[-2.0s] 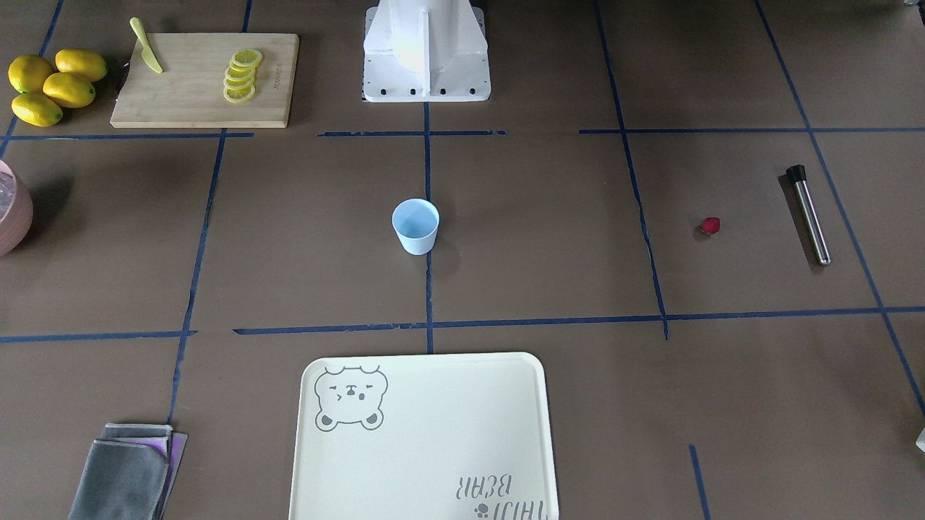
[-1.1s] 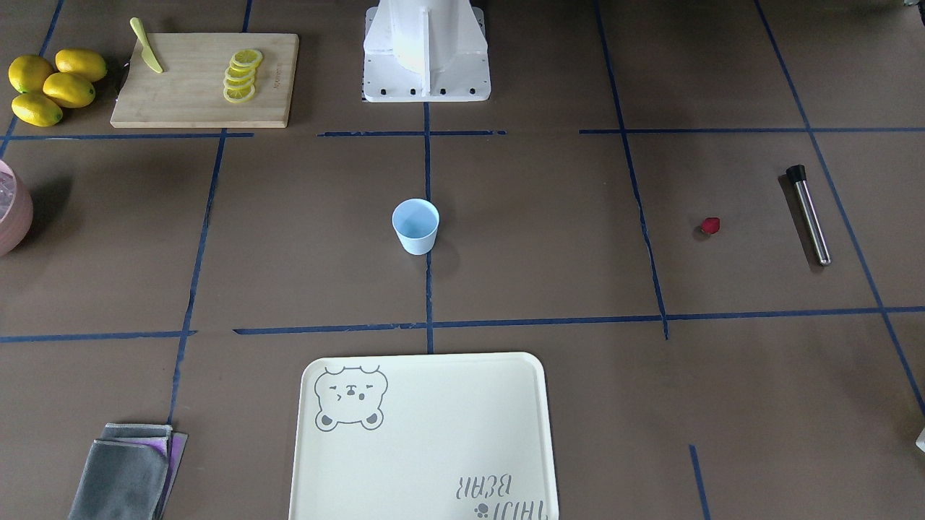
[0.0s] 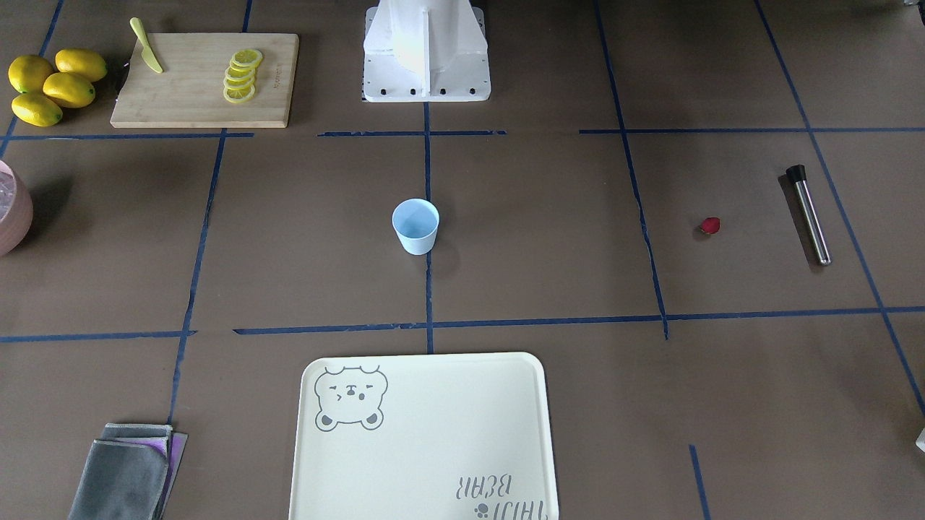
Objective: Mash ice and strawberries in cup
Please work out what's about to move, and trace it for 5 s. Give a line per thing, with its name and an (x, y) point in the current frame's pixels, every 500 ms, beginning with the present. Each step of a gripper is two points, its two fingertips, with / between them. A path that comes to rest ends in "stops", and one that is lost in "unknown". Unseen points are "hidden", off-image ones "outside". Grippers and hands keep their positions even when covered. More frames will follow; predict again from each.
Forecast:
clear ice cube: hidden hidden hidden (327, 211) (366, 211) (423, 213) (420, 216) (417, 219) hidden hidden hidden
robot's right gripper: outside outside (55, 242)/(39, 246) (263, 227)/(248, 229) (396, 203)/(382, 204) (430, 210)/(417, 210) (426, 212)/(414, 211) (421, 213)/(408, 213) (428, 212)/(398, 212) (418, 201)/(362, 200) (264, 179)/(198, 180)

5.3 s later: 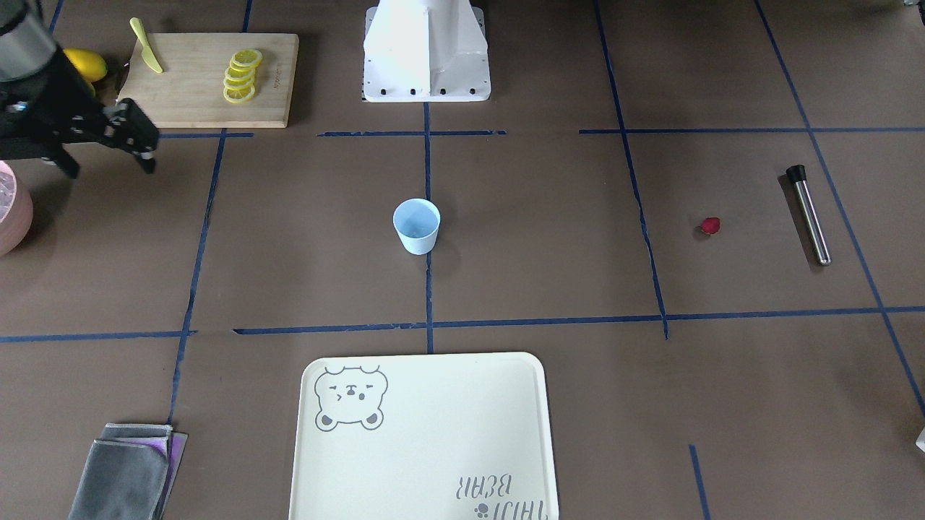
robot's right gripper: (144, 170)/(72, 174) (17, 168)/outside outside outside outside outside outside outside outside outside outside

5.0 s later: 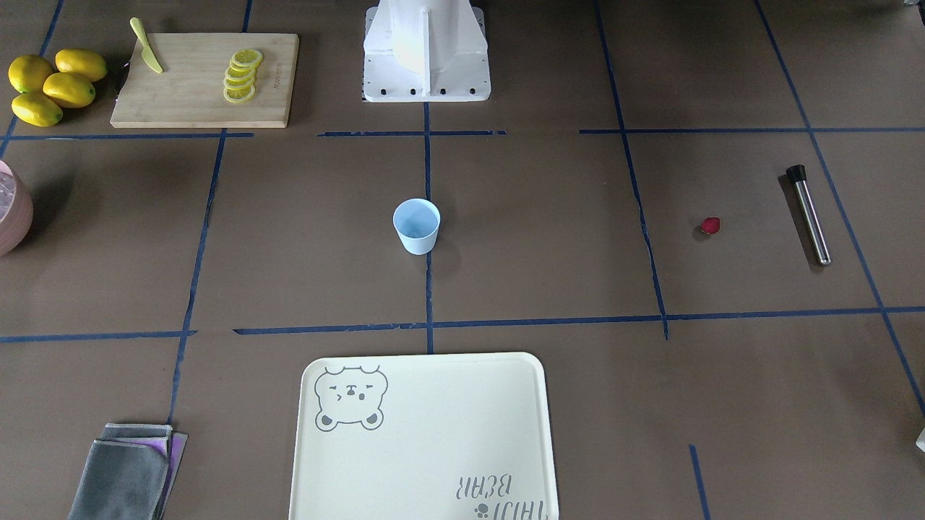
clear ice cube: hidden hidden hidden (274, 196) (365, 195) (416, 195) hidden hidden hidden hidden (418, 231)
robot's right gripper: outside outside (84, 209)/(68, 212) (297, 196)/(282, 197) (411, 192)/(397, 192) (425, 211)/(412, 211) (426, 218)/(413, 218) (425, 217)/(412, 217) (431, 216)/(408, 216) (445, 211)/(395, 212) (422, 190)/(364, 190)

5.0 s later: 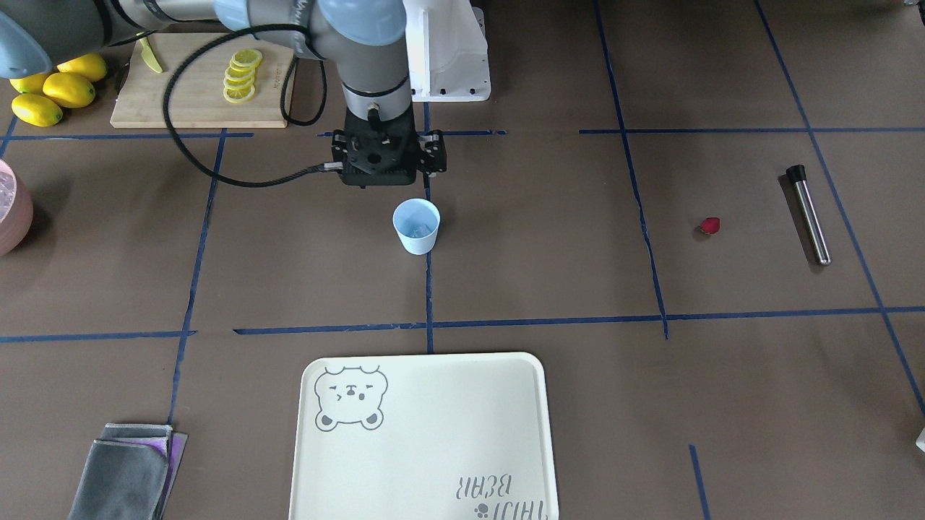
robot's right gripper: (424, 191)/(366, 190) (260, 165)/(193, 165) (82, 170)/(6, 169) outside outside outside outside outside outside stops

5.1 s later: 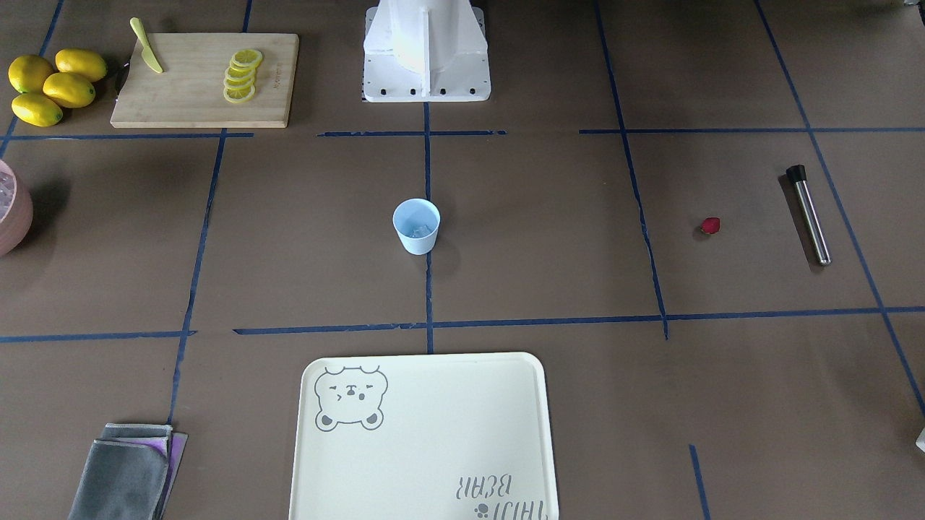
clear ice cube: hidden hidden hidden hidden hidden hidden hidden (127, 184) (313, 192) (359, 205) (406, 219)
robot's right gripper: outside outside outside outside outside outside outside (150, 186)/(134, 189) (353, 193)/(338, 194) (426, 214)/(413, 215) (431, 218)/(419, 219)

